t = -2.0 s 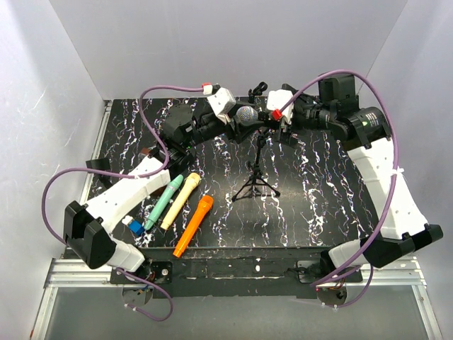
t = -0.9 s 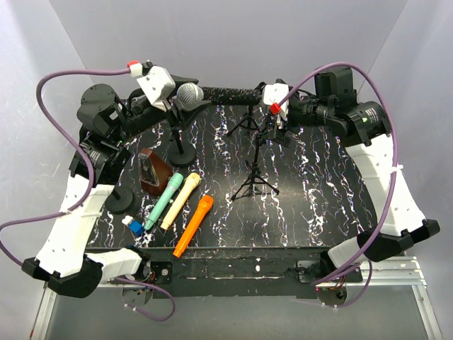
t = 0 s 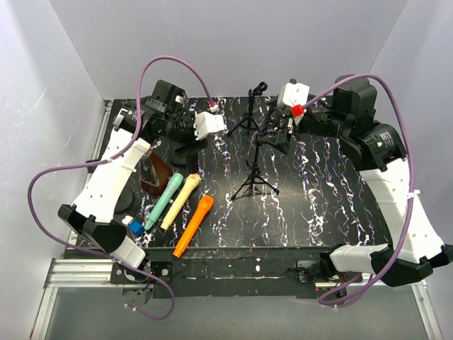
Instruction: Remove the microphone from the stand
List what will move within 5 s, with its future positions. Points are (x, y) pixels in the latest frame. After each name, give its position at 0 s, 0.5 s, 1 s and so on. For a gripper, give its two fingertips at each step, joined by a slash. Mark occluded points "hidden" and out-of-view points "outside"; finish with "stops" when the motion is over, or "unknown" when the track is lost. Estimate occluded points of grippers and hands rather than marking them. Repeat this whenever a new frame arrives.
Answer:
black microphone with silver head: (191, 153) (187, 180) (185, 198) (185, 206) (188, 208) (192, 205) stops
orange microphone: (193, 226) (193, 226) (193, 226) (193, 226) (195, 222) (198, 216) stops
black tripod stand with shock mount: (261, 151) (261, 151) (261, 151) (261, 151) (261, 151) (261, 151) (261, 151) (261, 151) (262, 151) (261, 145) (259, 134)
robot's left gripper: (192, 137)/(195, 152) (189, 164)/(192, 178) (186, 179)/(188, 191) (191, 193)/(196, 202) (196, 196)/(203, 203) (201, 182)/(210, 191) (209, 173)/(218, 183) (242, 122)/(247, 142) (266, 128)/(267, 141) (270, 131)/(270, 139) (257, 114)/(264, 119)
robot's right gripper: (257, 137)/(265, 104) (256, 134)/(264, 102) (255, 138)/(263, 107) (256, 137)/(265, 105) (263, 132)/(275, 99) (276, 128)/(294, 98) (296, 122)/(321, 104) (294, 164)/(313, 157) (277, 169)/(287, 163) (273, 166)/(281, 160) (266, 161)/(273, 159)

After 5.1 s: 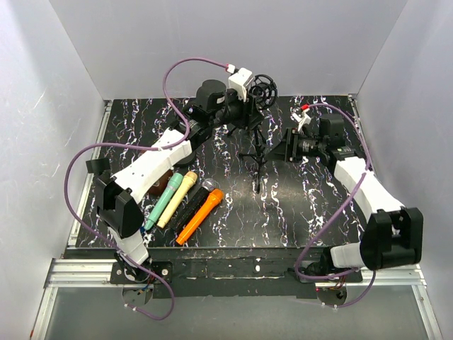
black tripod stand with shock mount: (258, 132) (256, 130) (256, 130) (253, 129) (253, 128) (253, 128) (252, 128) (247, 127) (242, 130) stops
robot's left gripper: (254, 112)/(262, 116) (249, 111)/(257, 114) (249, 111)/(257, 114) (246, 110)/(255, 114) (246, 111)/(255, 114) (247, 110)/(255, 114) (246, 110)/(255, 113) (246, 109)/(254, 112) (241, 110)/(249, 113) (240, 110)/(248, 112) (237, 112)/(245, 115)
robot's right gripper: (265, 156)/(270, 156) (262, 144)/(266, 147) (260, 146)/(263, 149) (258, 145)/(261, 148) (257, 142)/(260, 145) (256, 142)/(257, 144) (254, 143)/(255, 144) (255, 144)/(255, 144) (251, 158)/(251, 157) (241, 159)/(248, 153) (239, 153)/(245, 154)

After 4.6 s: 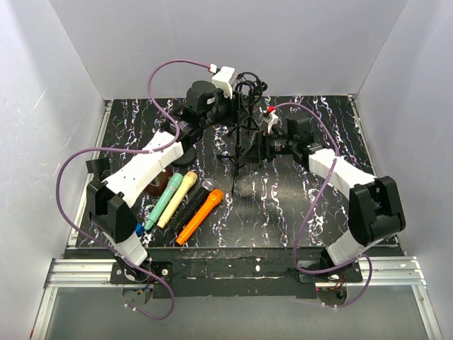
black tripod stand with shock mount: (240, 130) (239, 131) (239, 131) (236, 128) (232, 124) (228, 126) stops
robot's left gripper: (239, 110)/(247, 113) (237, 113)/(246, 115) (237, 113)/(245, 115) (233, 111)/(241, 112) (224, 106)/(232, 105) (220, 108)/(227, 107) stops
robot's right gripper: (239, 160)/(246, 157) (239, 152)/(245, 154) (239, 151)/(242, 152) (239, 148)/(242, 147) (238, 142)/(239, 137) (245, 156)/(248, 134) (237, 161)/(245, 156) (234, 149)/(240, 147) (234, 150)/(240, 149) (234, 147)/(240, 147) (243, 150)/(249, 149)

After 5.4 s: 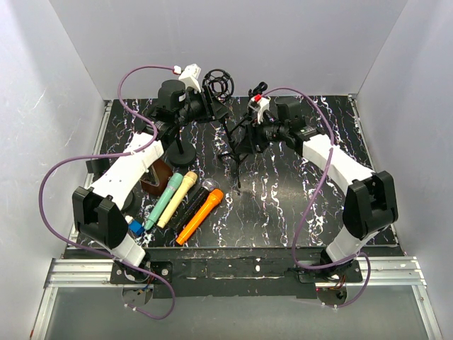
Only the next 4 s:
black tripod stand with shock mount: (228, 127) (228, 127) (228, 128) (229, 128) (229, 128) (231, 129) (238, 135) (239, 147) (239, 147)
robot's left gripper: (220, 110)/(227, 109) (220, 110)/(227, 109) (220, 111)/(227, 109) (221, 111)/(228, 110) (221, 111)/(228, 110) (222, 111)/(229, 110) (223, 116)/(239, 118) (218, 116)/(237, 126) (192, 106)/(215, 120)
robot's right gripper: (236, 149)/(243, 143) (235, 146)/(242, 143) (245, 154)/(253, 151) (238, 138)/(247, 135) (233, 141)/(243, 138) (237, 154)/(247, 152) (249, 161)/(260, 158) (287, 154)/(301, 153) (312, 131)/(336, 133)

